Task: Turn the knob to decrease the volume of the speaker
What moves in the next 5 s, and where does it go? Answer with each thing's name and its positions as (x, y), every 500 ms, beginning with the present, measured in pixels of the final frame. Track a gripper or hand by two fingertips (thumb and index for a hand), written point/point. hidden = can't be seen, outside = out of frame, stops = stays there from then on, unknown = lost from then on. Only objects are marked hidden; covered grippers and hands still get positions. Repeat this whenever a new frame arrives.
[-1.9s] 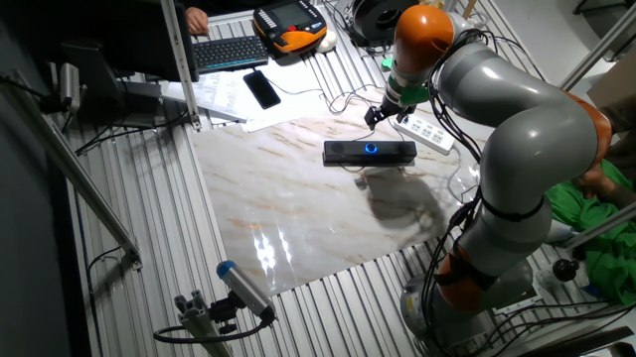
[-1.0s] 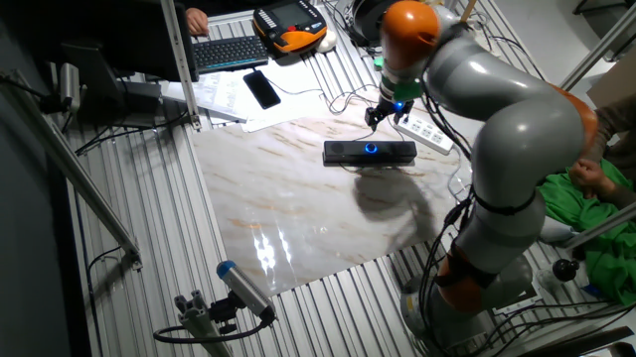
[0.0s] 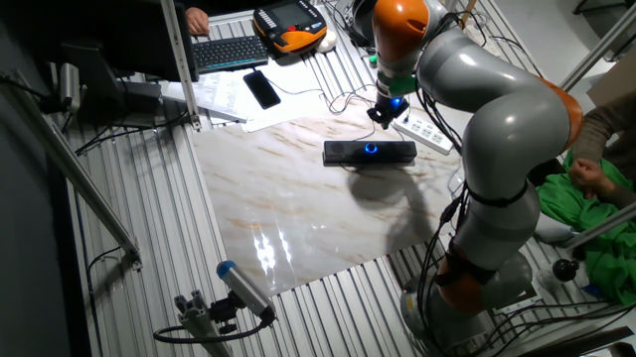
black soundbar speaker: (370, 153) (370, 153) (370, 153) (370, 153) (370, 153) (374, 150) (380, 146) (386, 143) stops
human hand on the right: (576, 163)/(569, 172) (575, 163)/(569, 172) (575, 164)/(568, 172) (571, 162)/(565, 171) (448, 162)/(457, 148) (413, 165)/(427, 147) (407, 169)/(423, 154) (402, 173)/(418, 160) (399, 174)/(416, 162) (395, 176)/(412, 165) (392, 176)/(409, 166)
gripper: (383, 129)/(383, 129) (383, 129)/(383, 129) (383, 129)/(383, 129) (378, 129)/(382, 130) (368, 129)/(382, 133) (367, 131)/(379, 138) (368, 133)/(379, 142) (371, 133)/(381, 143) (376, 132)/(387, 141) stops

